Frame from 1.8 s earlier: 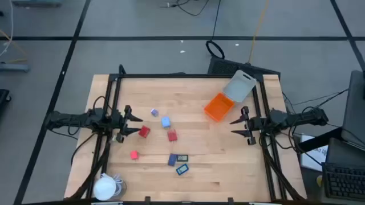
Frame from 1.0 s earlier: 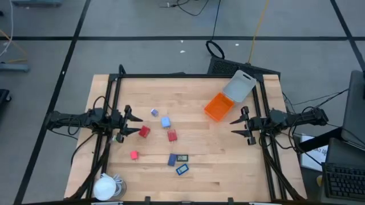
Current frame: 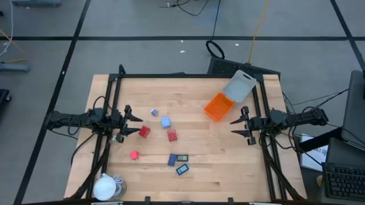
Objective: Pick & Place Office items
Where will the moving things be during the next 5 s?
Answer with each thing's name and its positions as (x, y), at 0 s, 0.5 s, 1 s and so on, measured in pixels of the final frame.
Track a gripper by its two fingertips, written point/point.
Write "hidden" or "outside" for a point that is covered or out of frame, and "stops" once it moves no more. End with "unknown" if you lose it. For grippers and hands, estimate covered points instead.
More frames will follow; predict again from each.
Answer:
robot's left gripper: (143, 121)/(141, 130) (143, 121)/(141, 130) (143, 120)/(141, 128) (124, 108)/(120, 117) (136, 104)/(134, 111) (138, 120)/(139, 127) (118, 123)/(119, 131) (116, 126)/(115, 134) (120, 133)/(119, 141) (115, 139)/(115, 146) (113, 139)/(112, 147)

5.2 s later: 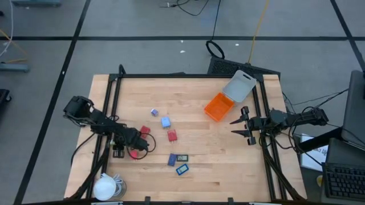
green and white charger plug: (116, 138) (116, 138) hidden (167, 124) (178, 114) (183, 111) (186, 114) (187, 118) (187, 114) (192, 113) (196, 117)
robot's left gripper: (112, 141)/(112, 146) (119, 140)/(119, 145) (137, 137)/(138, 142) (172, 121)/(174, 127) (181, 109)/(182, 115) (186, 103)/(187, 108) (188, 109)/(188, 114) (189, 116)/(188, 122) (188, 112)/(188, 118) (194, 111)/(194, 117) (198, 115)/(198, 121)
robot's right gripper: (230, 134)/(228, 127) (230, 134)/(228, 127) (230, 134)/(228, 127) (230, 134)/(228, 127) (230, 134)/(228, 127) (229, 129)/(229, 123) (235, 133)/(232, 126) (227, 122)/(227, 116) (223, 121)/(223, 115) (206, 116)/(208, 105) (198, 122)/(199, 110)

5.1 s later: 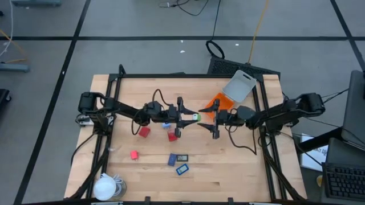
green and white charger plug: (197, 117) (197, 119) (196, 120) (196, 120) (196, 119) (198, 118) (207, 108) (215, 102) (220, 102) stops
robot's left gripper: (198, 114)/(198, 121) (198, 115)/(198, 122) (198, 117)/(198, 124) (198, 116)/(198, 124) (198, 115)/(197, 126) (191, 108)/(191, 119) (179, 108)/(180, 119) (176, 107)/(177, 116) stops
robot's right gripper: (197, 124)/(198, 113) (196, 123)/(196, 115) (196, 124)/(196, 118) (196, 123)/(196, 117) (196, 122)/(196, 117) (197, 122)/(197, 117) (208, 108)/(210, 104) (216, 103)/(219, 100) (220, 104)/(223, 101) stops

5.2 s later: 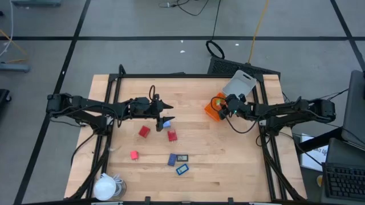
robot's left gripper: (174, 108)/(175, 117) (173, 108)/(175, 117) (173, 108)/(175, 117) (173, 108)/(175, 117) (171, 113)/(173, 122) (152, 127)/(156, 134) (135, 149)/(143, 152) (129, 155)/(138, 156) (129, 154)/(138, 154) (129, 155)/(138, 155) (132, 152)/(137, 153)
robot's right gripper: (220, 103)/(224, 100) (210, 107)/(213, 103) (205, 119)/(206, 114) (205, 128)/(205, 122) (205, 128)/(205, 122) (205, 128)/(205, 122) (205, 127)/(204, 120) stops

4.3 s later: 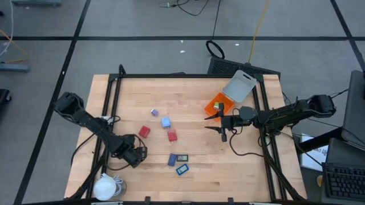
pink charger plug: hidden hidden hidden (163, 142) (175, 138) (181, 135) (184, 134) (184, 134) (184, 134) (184, 134) (187, 132)
robot's left gripper: (129, 154)/(138, 154) (131, 154)/(136, 154) (143, 142)/(147, 145) (164, 142)/(167, 148) (175, 134)/(176, 140) (183, 132)/(183, 139) (185, 132)/(184, 138) (185, 132)/(185, 138) (185, 131)/(185, 138) (183, 127)/(182, 139) (163, 125)/(161, 137)
robot's right gripper: (205, 126)/(204, 120) (205, 126)/(204, 120) (205, 123)/(205, 116) (205, 124)/(204, 117) (203, 134)/(202, 127) (198, 134)/(197, 126) (188, 139)/(187, 127) (186, 139)/(185, 129) stops

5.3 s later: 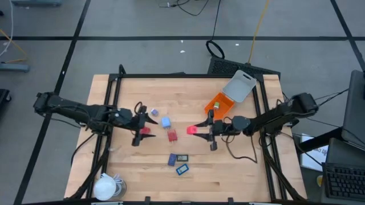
pink charger plug: (192, 130) (208, 124) (212, 120) (214, 113) (216, 108) (217, 106) (216, 107) stops
robot's left gripper: (158, 124)/(156, 135) (150, 119)/(149, 131) (142, 116)/(141, 128) stops
robot's right gripper: (194, 133)/(194, 127) (210, 128)/(210, 122) (214, 124)/(215, 119) (214, 116)/(216, 111) (216, 110)/(219, 107) (216, 109)/(219, 105) (214, 110)/(217, 107) stops

